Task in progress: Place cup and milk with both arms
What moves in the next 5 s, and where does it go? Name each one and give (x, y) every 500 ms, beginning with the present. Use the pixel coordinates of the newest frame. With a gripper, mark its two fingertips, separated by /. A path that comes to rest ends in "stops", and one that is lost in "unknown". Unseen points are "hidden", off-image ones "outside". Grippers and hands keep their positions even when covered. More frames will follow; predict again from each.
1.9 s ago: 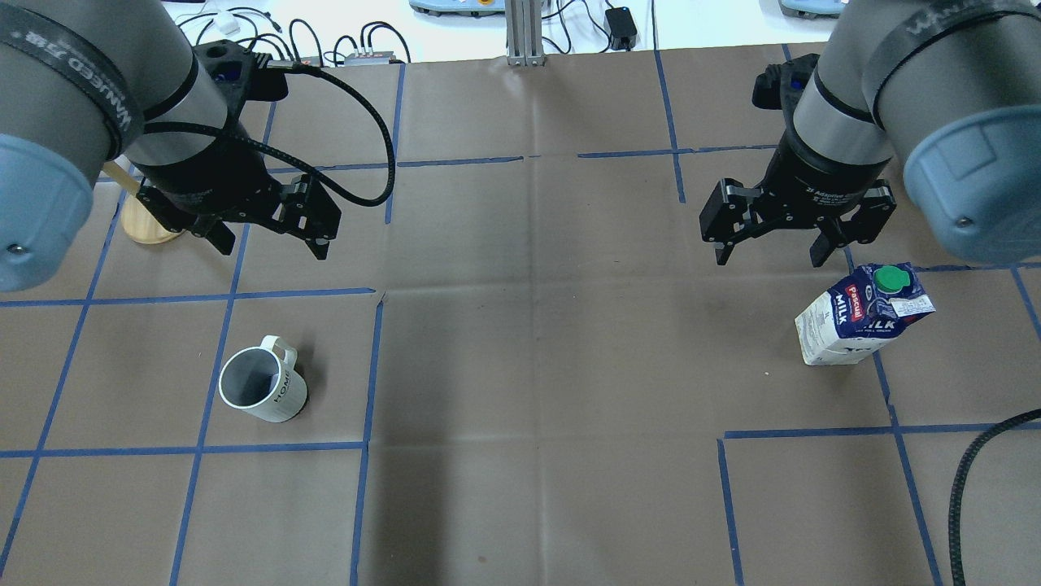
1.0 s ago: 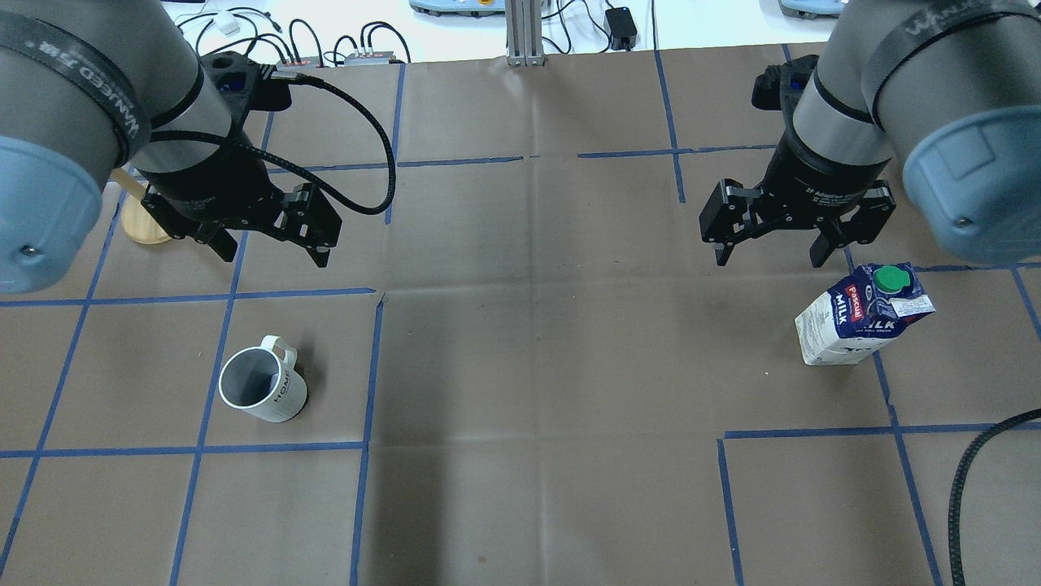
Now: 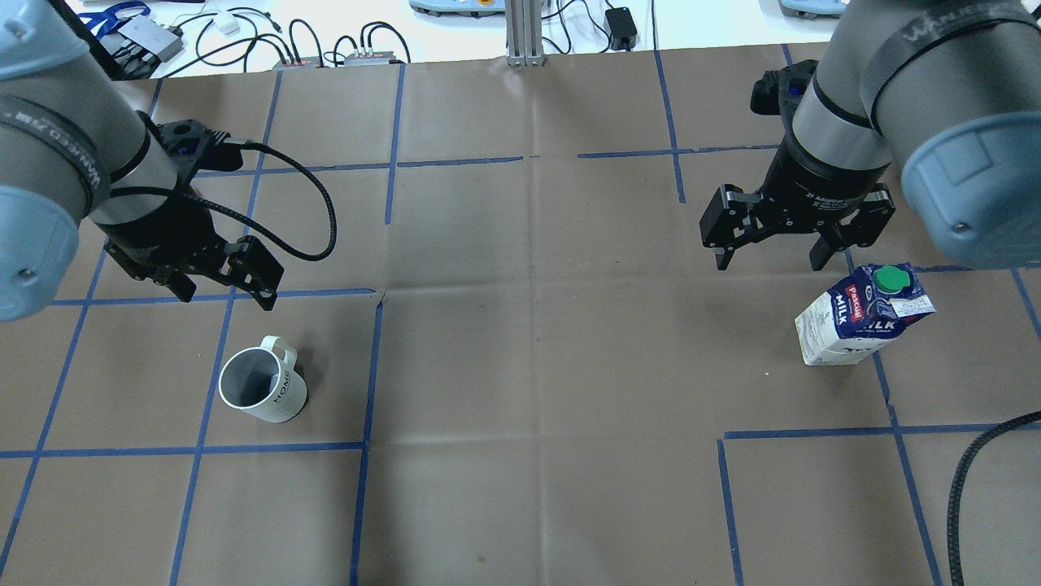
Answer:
white mug: (263, 381) (263, 381) (263, 381) (263, 381) (263, 383) (263, 384) (273, 352) (316, 298) (393, 251) (459, 213) (476, 212)
robot's left gripper: (197, 293)/(272, 300) (183, 335)/(248, 344) (182, 359)/(244, 367) (196, 377)/(255, 385) (216, 385)/(257, 390) (237, 387)/(239, 387) (237, 362)/(239, 362) (284, 292)/(287, 292) (384, 236)/(387, 236) (449, 210)/(451, 210) (457, 217)/(460, 217)

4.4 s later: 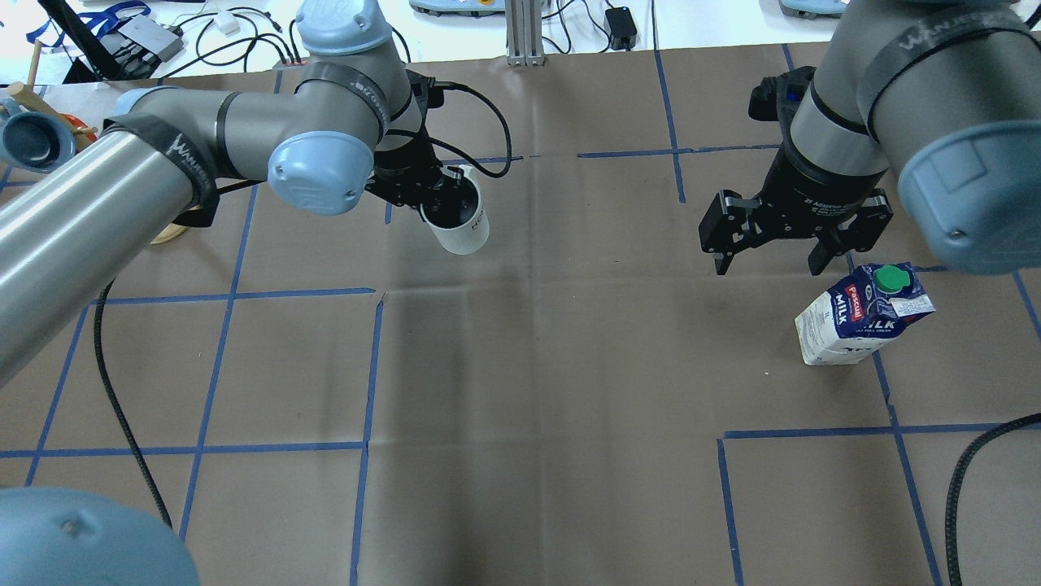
white mug: (455, 213) (473, 212) (491, 211) (501, 211) stops
robot's left gripper: (443, 211)/(445, 211) (457, 216)/(459, 215) (463, 217)/(466, 216) (475, 212)/(478, 212) (463, 213)/(483, 214) (430, 207)/(487, 211) (363, 218)/(431, 227) (255, 287)/(338, 294) (195, 326)/(288, 330) (190, 333)/(284, 335) (184, 332)/(279, 332)
robot's right gripper: (723, 268)/(809, 269) (723, 268)/(809, 269) (723, 268)/(809, 269) (723, 268)/(809, 269) (723, 277)/(808, 278) (722, 281)/(806, 282) (724, 280)/(808, 281) (798, 258)/(882, 254) (864, 272)/(945, 268) (853, 282)/(930, 275) (852, 289)/(926, 280)

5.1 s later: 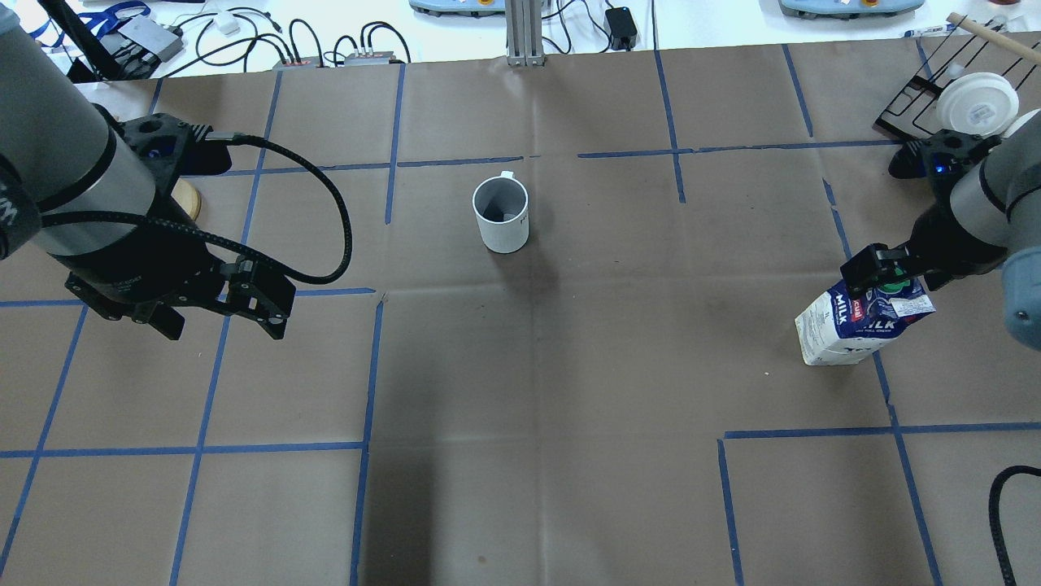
white mug: (501, 213) (501, 213) (501, 213) (501, 213) (501, 213) (501, 213) (498, 214) (482, 218) stops
blue and white milk carton: (860, 316) (860, 316) (857, 316) (867, 290) (868, 253) (794, 189) (630, 143) (547, 171) (537, 181) (543, 187) (543, 189)
robot's left gripper: (188, 331)/(281, 329) (229, 302)/(314, 295) (208, 280)/(296, 284) (168, 282)/(263, 288) (172, 308)/(264, 317) (173, 288)/(265, 296) stops
robot's right gripper: (853, 291)/(927, 283) (847, 311)/(919, 305) (846, 317)/(904, 313) (866, 303)/(894, 301) (891, 249)/(918, 248) (804, 167)/(831, 166) (614, 111)/(639, 110) (528, 152)/(551, 152) (532, 163)/(554, 163) (535, 174)/(558, 174) (523, 145)/(587, 146)

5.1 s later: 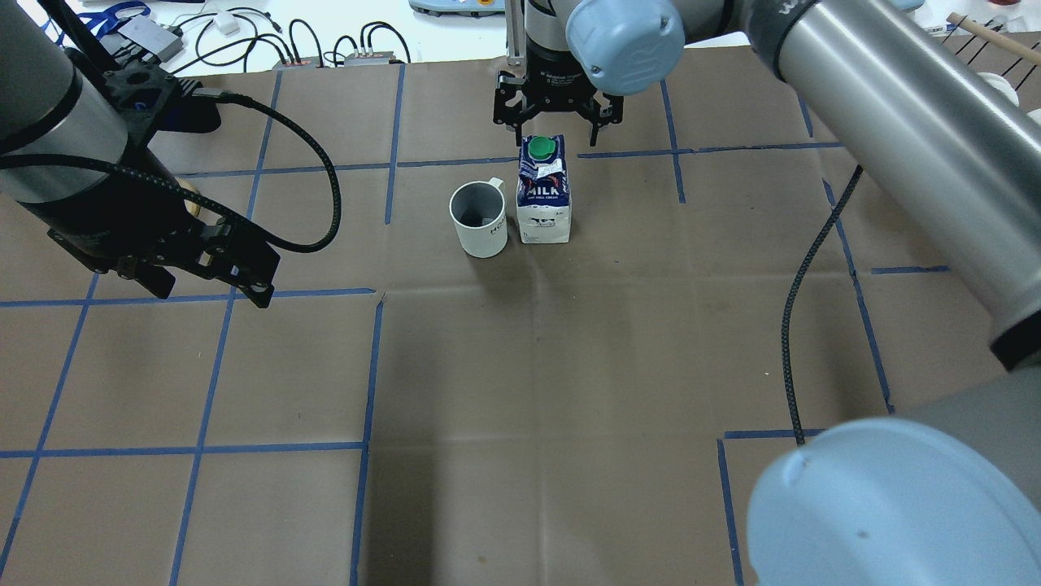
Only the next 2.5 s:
robot's right gripper: (527, 140)/(594, 140) (635, 159)/(712, 156) (729, 228)/(816, 228) (734, 240)/(823, 246) (734, 225)/(823, 231) (734, 225)/(823, 231)

